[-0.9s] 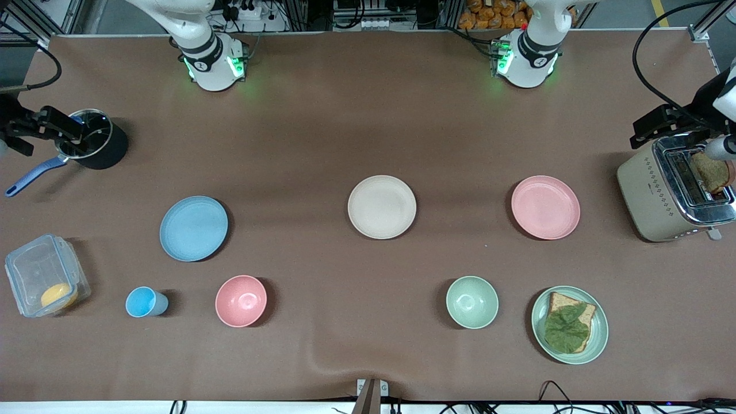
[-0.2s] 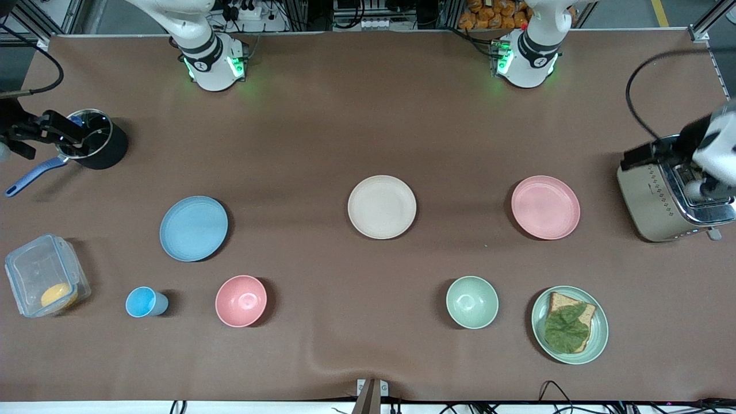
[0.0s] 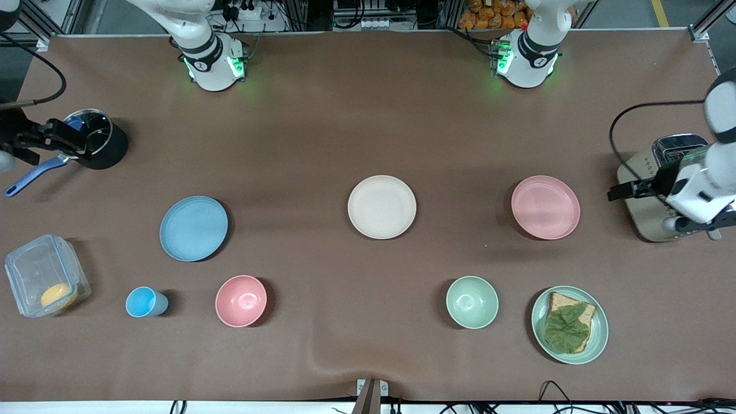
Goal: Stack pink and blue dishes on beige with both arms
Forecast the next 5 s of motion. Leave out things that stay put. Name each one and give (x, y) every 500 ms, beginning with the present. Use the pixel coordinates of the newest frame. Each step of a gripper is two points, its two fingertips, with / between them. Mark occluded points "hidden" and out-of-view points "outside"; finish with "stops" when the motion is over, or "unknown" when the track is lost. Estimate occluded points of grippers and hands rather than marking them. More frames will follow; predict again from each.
pink plate: (545, 207) (545, 207) (545, 207) (544, 207) (525, 215) (507, 222) (443, 212) (394, 205) (382, 206) stops
blue plate: (194, 228) (194, 228) (194, 228) (194, 228) (194, 228) (194, 228) (191, 230) (189, 232) (187, 231) (203, 226) (238, 224)
robot's left gripper: (610, 198)/(647, 193) (573, 205)/(604, 200) (562, 206)/(590, 201) (564, 207)/(581, 203) (574, 210)/(577, 210) (550, 218)/(551, 218) (469, 204)/(471, 204) (420, 192)/(421, 192) (411, 196)/(412, 195) (402, 208)/(419, 203) (506, 207)/(542, 193)
robot's right gripper: (41, 161)/(89, 157) (66, 199)/(106, 190) (93, 227)/(125, 221) (109, 237)/(137, 233) (128, 241)/(155, 239) (145, 240)/(172, 238) (154, 237)/(174, 236) (160, 236)/(164, 236) (151, 233)/(152, 233) (164, 227)/(165, 227) (201, 223)/(202, 223)

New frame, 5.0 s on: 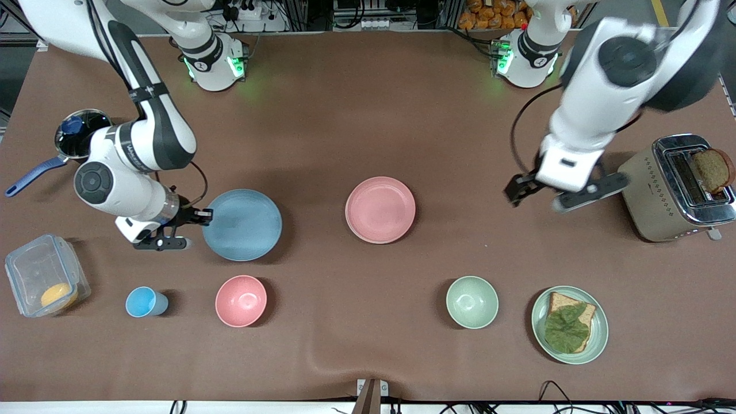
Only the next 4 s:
blue plate: (241, 224) (308, 211) (364, 198) (371, 200) (377, 203) (380, 207) stops
robot's left gripper: (515, 203)/(552, 189) (584, 188)/(629, 175) (615, 178)/(661, 166) (617, 175)/(663, 162) (627, 175)/(672, 162) stops
robot's right gripper: (205, 222)/(206, 222) (272, 203)/(273, 203) (333, 189)/(334, 190) (349, 189)/(350, 189) (351, 191)/(352, 191) (350, 189)/(356, 191) (321, 196)/(348, 205) (225, 194)/(260, 196) (121, 184)/(162, 183)

